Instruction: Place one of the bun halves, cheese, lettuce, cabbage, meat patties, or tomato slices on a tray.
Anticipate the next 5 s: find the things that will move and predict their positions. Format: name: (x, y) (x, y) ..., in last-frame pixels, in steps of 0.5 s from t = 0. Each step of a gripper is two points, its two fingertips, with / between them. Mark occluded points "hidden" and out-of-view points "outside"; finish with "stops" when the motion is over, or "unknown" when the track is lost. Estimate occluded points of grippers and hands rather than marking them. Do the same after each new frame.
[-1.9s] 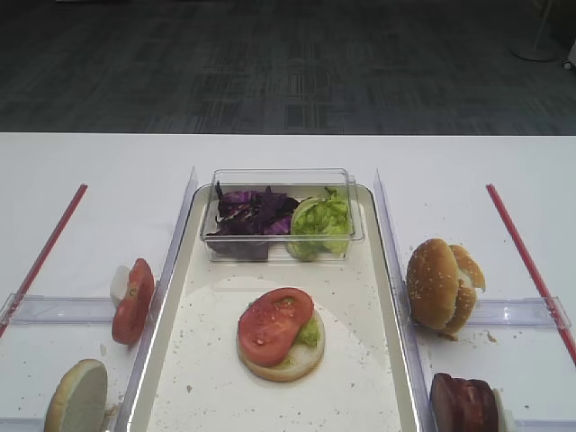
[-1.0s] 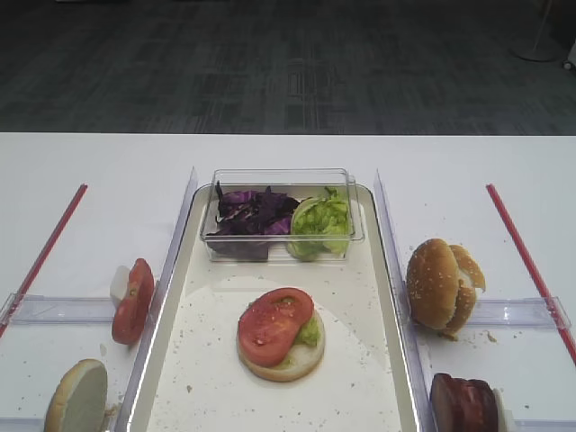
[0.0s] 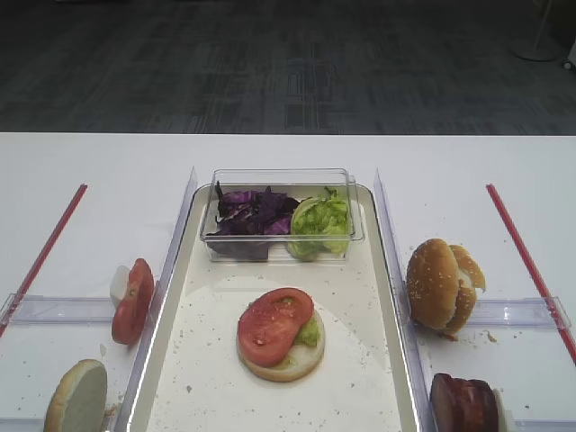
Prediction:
robot's right gripper: outside outside outside outside outside outside (500, 358)/(574, 359) (418, 383)/(491, 378) (373, 424)/(438, 412) (389, 420)/(447, 410) (419, 416)/(451, 409)

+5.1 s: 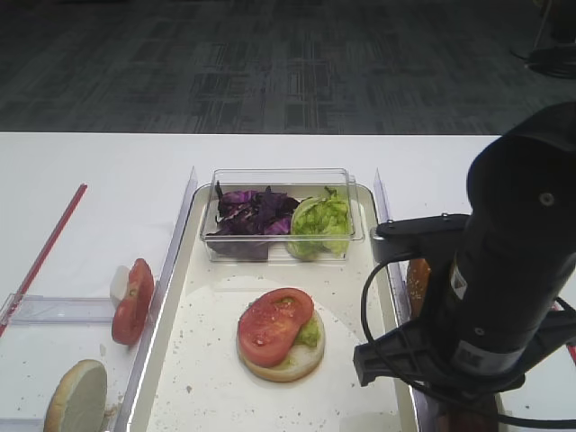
round meat slice: (445, 407) (447, 407) (437, 382) (439, 361) (442, 340) (444, 319) (471, 314) (490, 291) (454, 272) (384, 271) (315, 271)
robot's right gripper: (426, 414)/(448, 409) (434, 416)/(448, 412) (425, 381)/(439, 378) (429, 374)/(444, 371) (430, 373)/(444, 370) (426, 313)/(440, 311) (464, 305)/(479, 302) (484, 297)/(498, 295) (458, 263)/(471, 262) (312, 225)/(323, 228) (291, 238)/(302, 241)

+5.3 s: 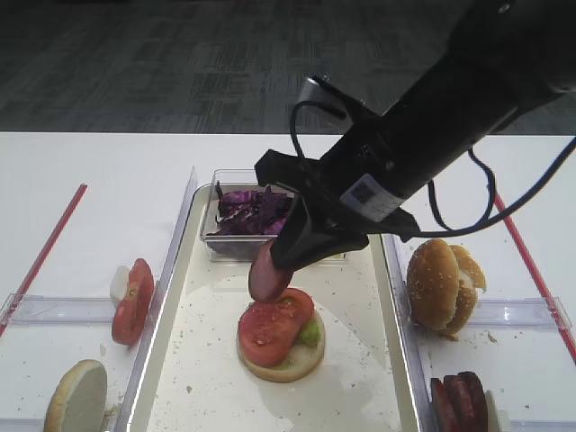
round meat slice: (271, 271) (267, 291) (270, 304) (273, 311) (279, 317) (284, 321) stops
robot's right gripper: (269, 260)/(279, 263) (265, 288)/(274, 290) (266, 298)/(276, 301) (266, 298)/(276, 300) (249, 298)/(296, 309) (249, 301)/(303, 312) (247, 295)/(302, 307) (243, 257)/(301, 273) (245, 215)/(307, 233) (316, 239)/(380, 241) (399, 246)/(469, 234)

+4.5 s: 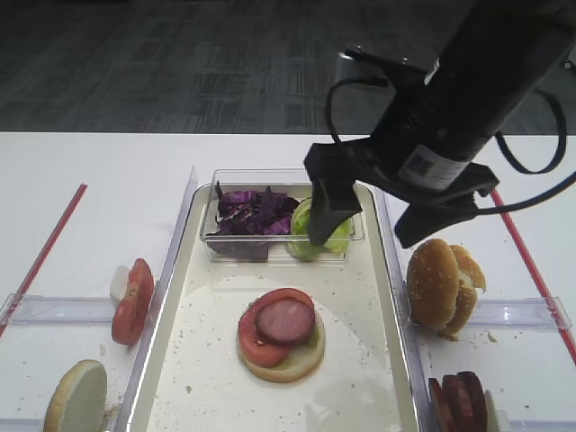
robot's right gripper: (320, 239)/(384, 241) (399, 246)/(469, 234) (470, 234)/(544, 232) (539, 228)/outside (571, 273)/outside outside outside outside outside outside outside

